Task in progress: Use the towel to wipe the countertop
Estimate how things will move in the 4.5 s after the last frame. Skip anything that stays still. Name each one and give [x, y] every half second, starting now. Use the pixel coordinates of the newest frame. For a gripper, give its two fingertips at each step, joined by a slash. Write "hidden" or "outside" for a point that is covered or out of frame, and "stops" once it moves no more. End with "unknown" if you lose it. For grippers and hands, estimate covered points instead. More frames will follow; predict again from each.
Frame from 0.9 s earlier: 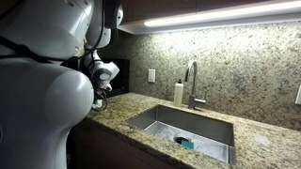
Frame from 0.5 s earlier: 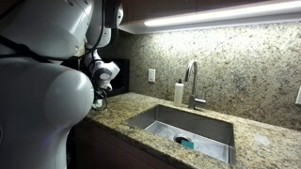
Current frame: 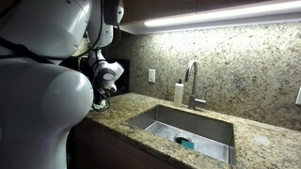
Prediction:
white and green towel: [93, 104] [97, 107] [103, 110] [109, 113] [111, 115] stops
gripper: [88, 103]/[88, 103] [97, 105]/[97, 105] [101, 108]/[101, 108] [109, 113]/[109, 113] [112, 115]/[111, 115] [112, 112]/[111, 112] [111, 110]/[111, 110] [111, 110]/[108, 107] [113, 102]/[105, 97] [119, 99]/[109, 93]

